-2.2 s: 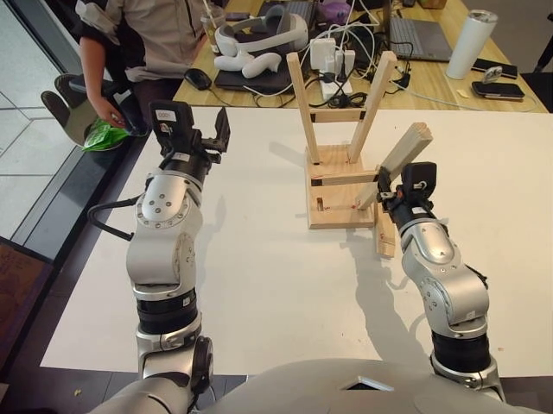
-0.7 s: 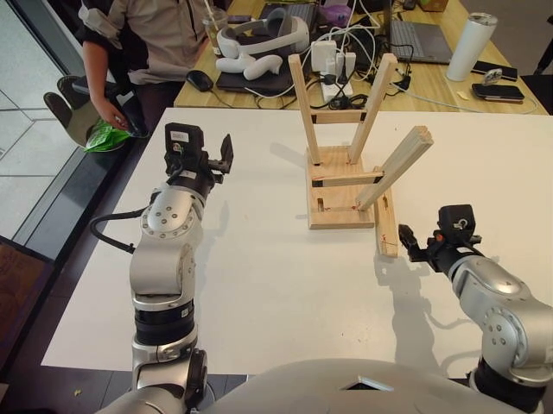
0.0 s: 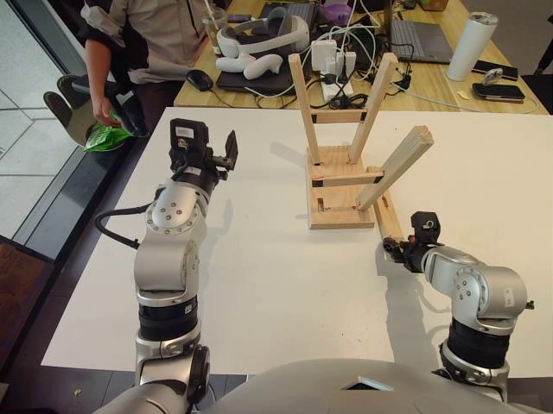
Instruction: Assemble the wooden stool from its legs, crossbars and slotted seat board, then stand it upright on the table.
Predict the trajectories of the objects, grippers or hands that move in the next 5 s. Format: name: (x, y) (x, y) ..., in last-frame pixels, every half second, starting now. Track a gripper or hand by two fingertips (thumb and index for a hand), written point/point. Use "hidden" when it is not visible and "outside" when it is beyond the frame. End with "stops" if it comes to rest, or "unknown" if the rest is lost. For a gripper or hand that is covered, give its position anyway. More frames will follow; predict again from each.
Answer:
wooden stool leg: (387, 214) (417, 191) (442, 156) (399, 105) (356, 53) (313, 47) (297, 37) (290, 32) (280, 34) hidden hidden
left gripper: (188, 129)/(233, 130) (171, 113)/(220, 114) (212, 43)/(262, 44) (223, 56)/(267, 58) (234, 68)/(272, 73) (273, 61)/(320, 72) (271, 66)/(315, 81) (264, 63)/(301, 76) (258, 68)/(283, 80) outside outside
right gripper: (385, 241)/(407, 235) (410, 204)/(431, 200) (445, 113)/(473, 112) (402, 62)/(429, 61) (359, 10)/(385, 10) (308, 0)/(334, 0) (302, 0)/(327, 0) (300, 0)/(325, 0) (298, 0)/(338, 0) (329, 0)/(375, 0) (355, 24)/(392, 10)
hand on the left: (116, 118)/(117, 126) (195, 32)/(197, 40) (200, 33)/(201, 40) (201, 31)/(203, 38) (203, 30)/(204, 37) (203, 31)/(205, 37) (203, 33)/(205, 38) (203, 33)/(205, 39) (203, 34)/(205, 39) (203, 34)/(204, 39) outside

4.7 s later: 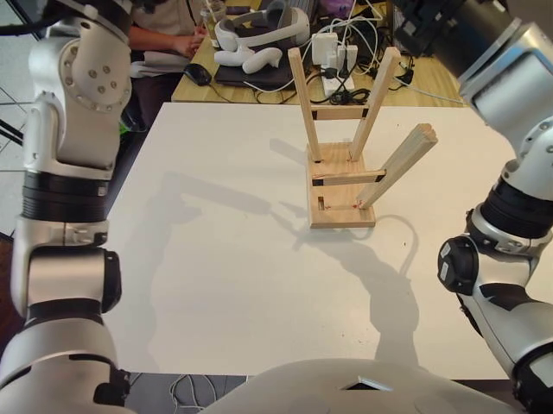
wooden stool leg: hidden hidden (378, 41) (370, 47) (363, 43) (365, 36) (387, 49) (368, 105) (362, 137) (345, 166) (334, 188)
left gripper: outside outside (307, 0)/(324, 0) (320, 0)/(337, 0) (313, 0)/(330, 0) outside (229, 0)/(258, 0) (292, 42)/(324, 41) (322, 58)/(348, 68) (346, 92)/(366, 112) (376, 129)/(381, 145)
right gripper: (350, 0)/(393, 0) (358, 40)/(392, 16) (366, 80)/(391, 33) (349, 102)/(367, 86) (346, 94)/(367, 66) (349, 78)/(367, 57) (358, 40)/(385, 40) (335, 138)/(349, 131) (336, 186)/(345, 167) (329, 214)/(346, 188) (327, 229)/(342, 202)
hand on the left: (203, 34)/(204, 40) outside outside outside outside (194, 0)/(199, 0) outside (234, 6)/(242, 9) stops
hand on the right: (200, 34)/(193, 49) outside outside outside outside outside outside (242, 3)/(236, 14) stops

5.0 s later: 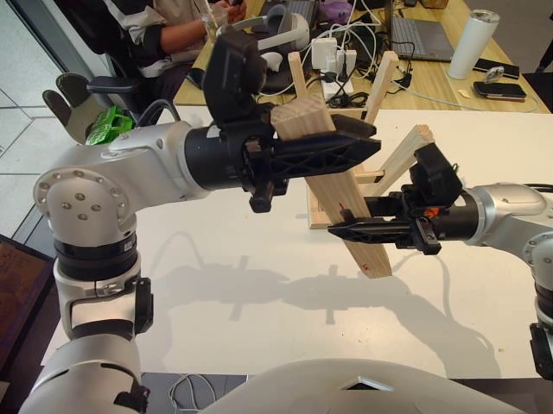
wooden stool leg: (334, 188) (331, 177) (309, 150) (229, 106) (227, 141) (247, 166) (256, 164) (268, 163) (272, 164) (268, 163) (268, 161)
left gripper: (376, 129)/(381, 145) (364, 116)/(369, 131) (319, 91)/(328, 98) (208, 52)/(225, 51) (197, 94)/(214, 93) (222, 125)/(238, 124) (229, 123)/(246, 122) (239, 120)/(256, 119) (241, 121)/(258, 120) (237, 120)/(255, 120) (237, 119)/(254, 118)
right gripper: (327, 229)/(342, 202) (325, 215)/(341, 190) (372, 91)/(390, 62) (474, 85)/(505, 89) (466, 83)/(521, 72) (375, 148)/(413, 112) (357, 197)/(364, 169) (345, 161)/(368, 129) (375, 104)/(422, 77) (428, 99)/(477, 92) (410, 138)/(440, 135)

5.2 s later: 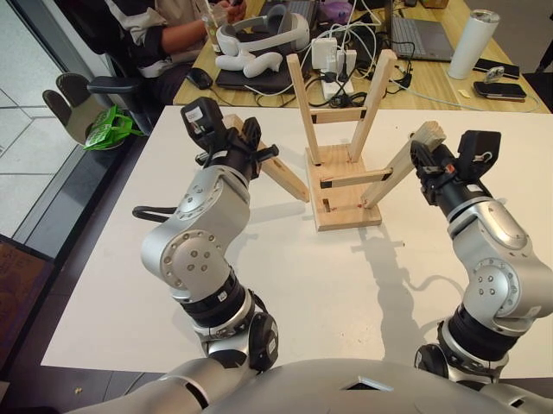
wooden stool leg: (270, 160) (286, 153) (288, 138) (280, 154) (274, 166) (276, 160) (280, 161) (287, 167) (305, 174) (320, 176) (323, 178)
wooden stool frame with slotted seat board: (356, 156) (356, 154) (351, 148) (347, 148) (344, 149) (345, 150) (344, 150) (344, 151) (355, 157) (367, 162) (372, 166)
left gripper: (238, 118)/(255, 117) (258, 109)/(276, 108) (255, 94)/(273, 92) (248, 114)/(266, 112) (243, 128)/(260, 126) (243, 118)/(261, 117) (249, 119)/(266, 118) (257, 127)/(274, 125) (284, 131)/(300, 131) (310, 131)/(326, 133) (316, 136)/(332, 137)
right gripper: (414, 141)/(436, 141) (411, 135)/(434, 136) (403, 122)/(424, 122) (394, 113)/(420, 114) (401, 107)/(432, 108) (467, 109)/(505, 111) (485, 112)/(527, 114) (470, 115)/(513, 117) (462, 113)/(506, 115) (467, 103)/(512, 107) (463, 106)/(507, 107)

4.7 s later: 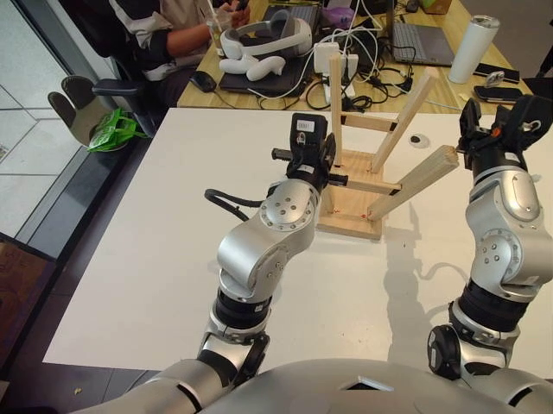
wooden stool leg: (322, 177) (324, 179) (320, 175) (316, 171) (312, 167) (317, 168) (321, 169) (323, 170) (322, 170) (317, 169) (311, 168)
wooden stool frame with slotted seat board: (370, 162) (373, 168) (369, 166) (365, 164) (360, 161) (360, 157) (360, 153) (361, 154) (361, 154) (358, 153) (354, 152)
left gripper: (317, 131)/(333, 133) (314, 139)/(331, 141) (263, 93)/(293, 94) (211, 46)/(255, 47) (160, 0)/(218, 0) (217, 33)/(270, 35) (275, 66)/(321, 69) (257, 47)/(304, 48) (248, 43)/(296, 44) (262, 87)/(296, 89) (275, 131)/(296, 134)
right gripper: (472, 98)/(517, 103) (457, 110)/(500, 110) (446, 129)/(487, 129) (435, 148)/(473, 148) (423, 167)/(460, 166) (441, 84)/(492, 83) (458, 0)/(524, 0) (363, 155)/(401, 149) (334, 158)/(366, 150) (361, 156)/(386, 149) (388, 154)/(406, 148)

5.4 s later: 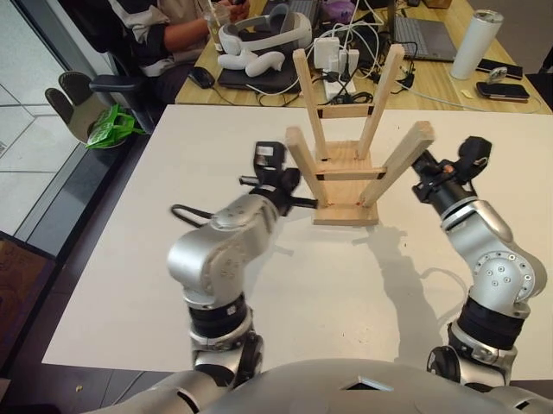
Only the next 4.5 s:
wooden stool leg: (307, 167) (316, 172) (325, 177) (339, 183) (339, 183) (339, 183) (441, 171) (439, 171) (436, 173) (434, 175)
wooden stool frame with slotted seat board: (352, 152) (357, 154) (362, 156) (363, 160) (363, 160) (363, 160) (386, 149) stops
left gripper: (286, 166)/(296, 170) (297, 164)/(306, 168) (308, 161)/(316, 166) (266, 155)/(275, 157) (240, 134)/(269, 134) (223, 125)/(262, 124) (221, 140)/(258, 139) (226, 139)/(263, 139) (241, 136)/(278, 137) (250, 135)/(287, 135)
right gripper: (410, 152)/(423, 148) (419, 154)/(432, 150) (428, 157)/(441, 153) (491, 87)/(521, 84) (396, 156)/(406, 121) (415, 200)/(419, 154) (481, 113)/(528, 74) (448, 156)/(468, 129) (432, 153)/(449, 133) (423, 152)/(437, 136)

